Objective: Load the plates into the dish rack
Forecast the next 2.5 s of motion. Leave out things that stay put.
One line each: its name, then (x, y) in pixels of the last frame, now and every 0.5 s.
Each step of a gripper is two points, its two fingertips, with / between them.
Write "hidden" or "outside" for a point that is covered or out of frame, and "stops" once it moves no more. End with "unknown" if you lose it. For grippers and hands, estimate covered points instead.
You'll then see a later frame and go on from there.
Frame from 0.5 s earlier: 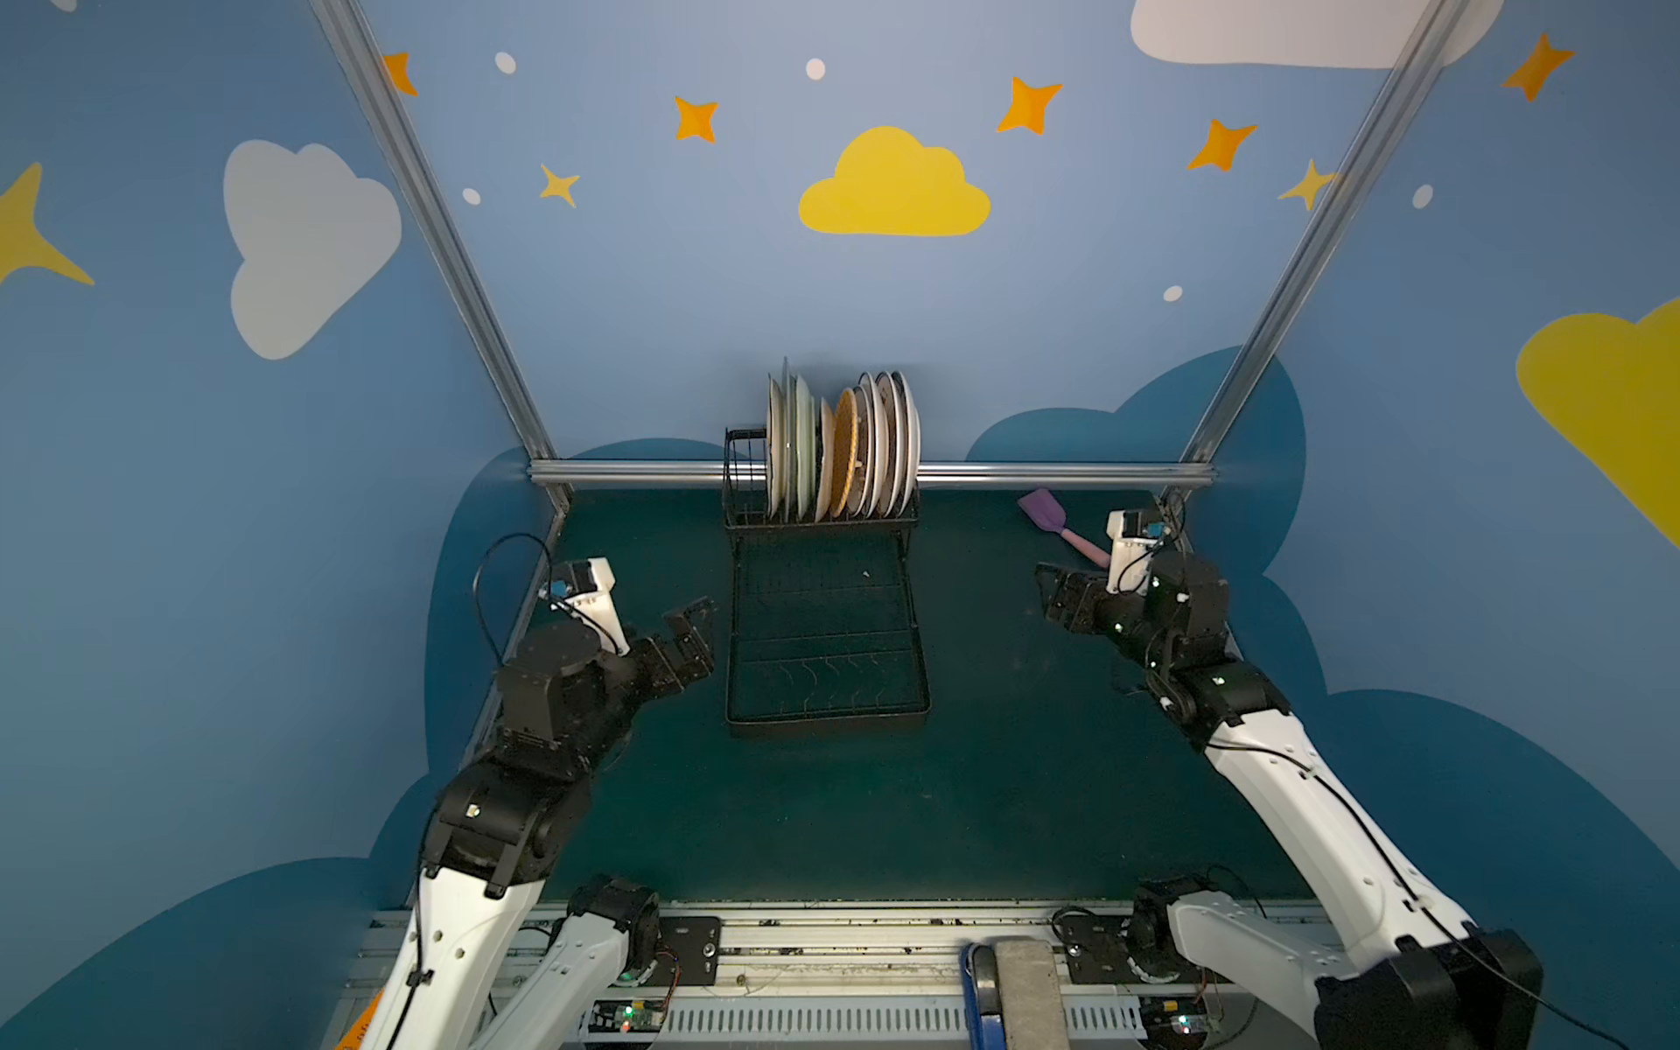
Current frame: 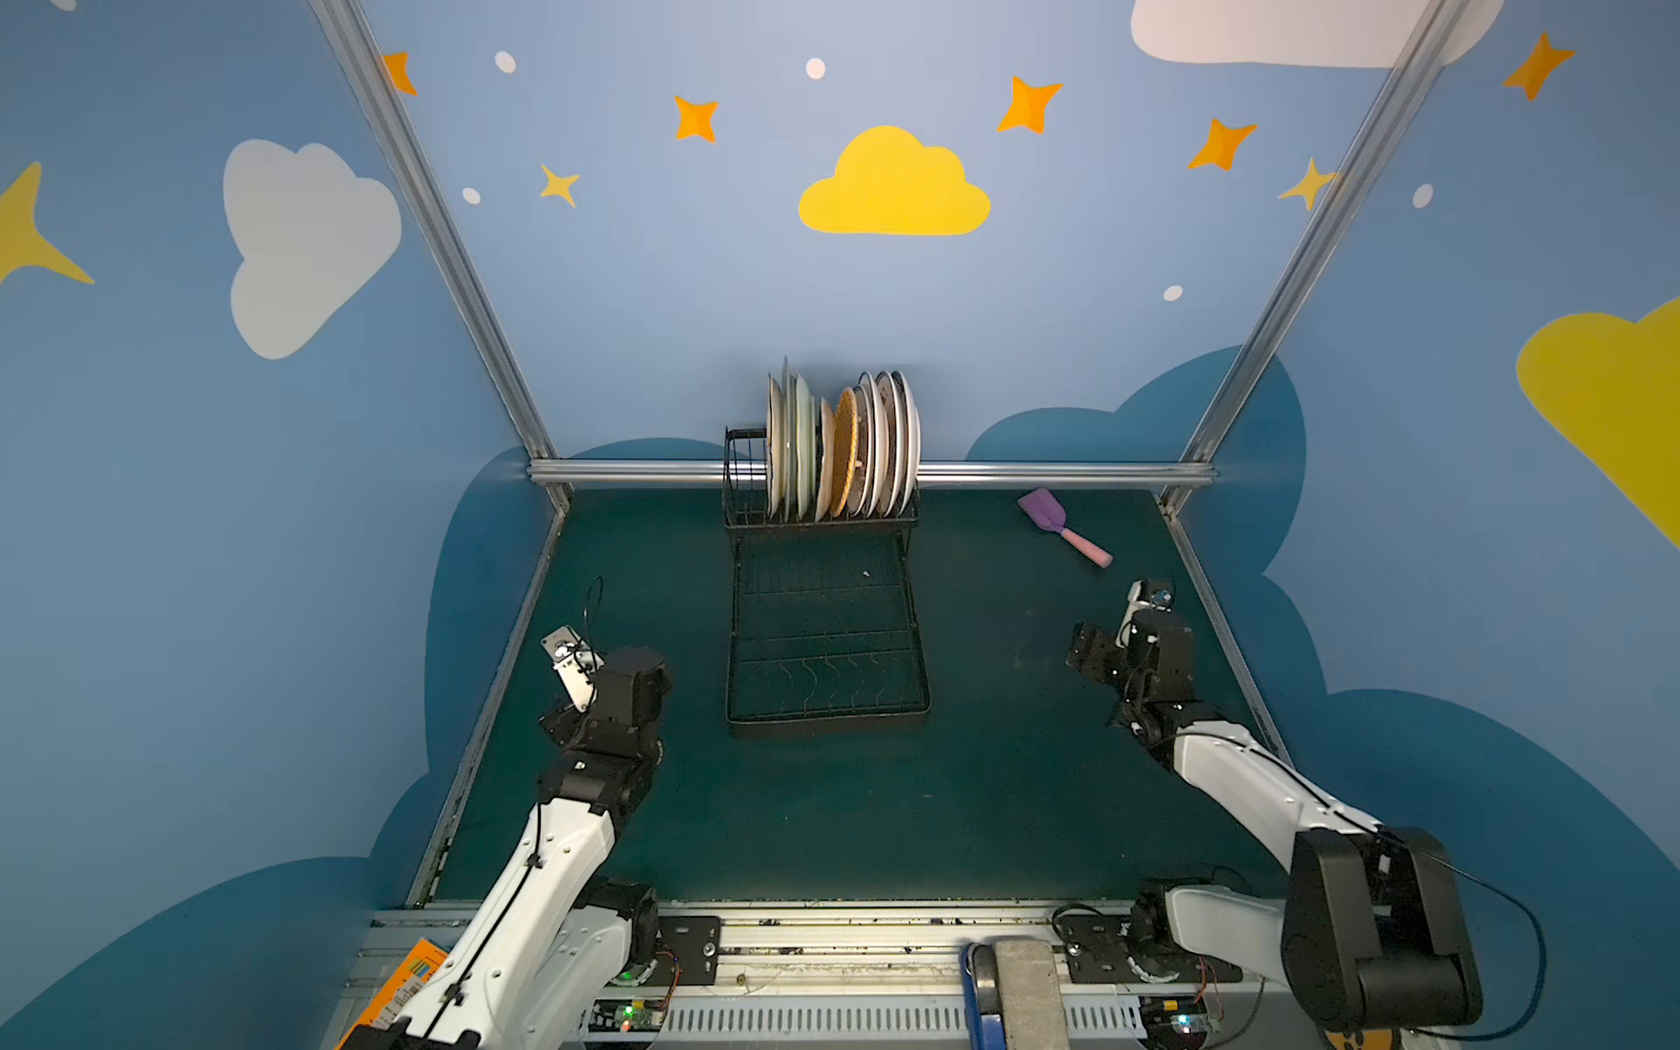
robot's left gripper: (562, 689)/(631, 652) (575, 674)/(644, 648) (615, 658)/(681, 646) (605, 629)/(669, 615) (616, 639)/(679, 628) (619, 641)/(682, 631)

